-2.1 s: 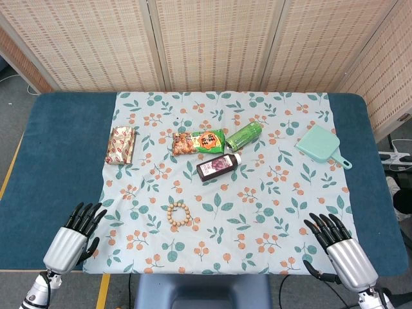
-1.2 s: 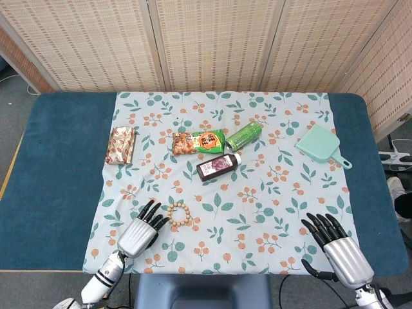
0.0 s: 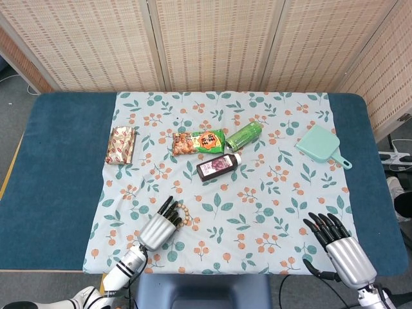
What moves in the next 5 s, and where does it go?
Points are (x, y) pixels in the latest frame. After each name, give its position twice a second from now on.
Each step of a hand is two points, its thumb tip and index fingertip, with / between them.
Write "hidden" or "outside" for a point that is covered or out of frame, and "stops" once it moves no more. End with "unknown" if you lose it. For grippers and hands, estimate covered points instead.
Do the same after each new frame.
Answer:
wooden bead bracelet: (178, 214) (178, 214) (175, 211) (172, 200) (161, 189) (143, 184) (158, 161) (157, 154) (159, 170) (163, 175) (167, 180)
left robot hand: (175, 227)/(181, 219) (177, 224)/(182, 216) (175, 220)/(180, 214) (175, 206)/(180, 200) (164, 190)/(168, 188) (143, 179)/(145, 184) (148, 158)/(159, 173) (145, 152)/(160, 168) (153, 166)/(165, 185) (160, 170)/(169, 190) (165, 174)/(172, 195)

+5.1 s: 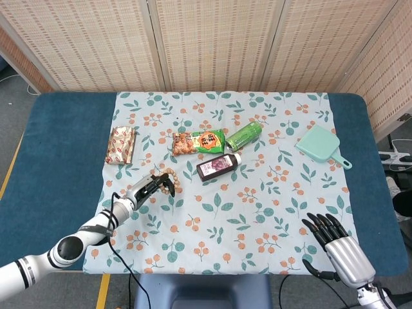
wooden bead bracelet: (168, 181) (172, 187) (177, 196) (184, 207) (185, 206) (185, 210) (183, 206) (181, 199) (179, 200) (178, 212) (176, 197)
left robot hand: (166, 175)/(173, 196) (167, 188)/(180, 201) (170, 199)/(187, 207) (179, 199)/(190, 219) (181, 198)/(189, 216) (177, 201)/(188, 221) (176, 202)/(188, 218) (176, 202)/(189, 212) (175, 202)/(189, 208) (179, 202)/(184, 202) (174, 192)/(178, 197)

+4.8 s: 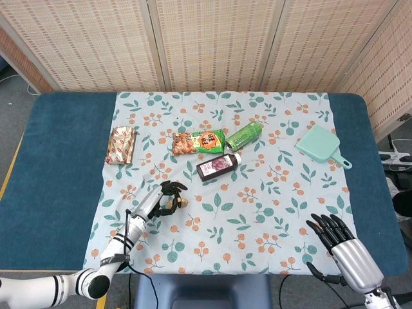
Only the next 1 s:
wooden bead bracelet: (176, 203) (176, 187) (185, 198)
left robot hand: (176, 198)/(180, 205) (173, 184)/(176, 184) (180, 214)/(188, 187)

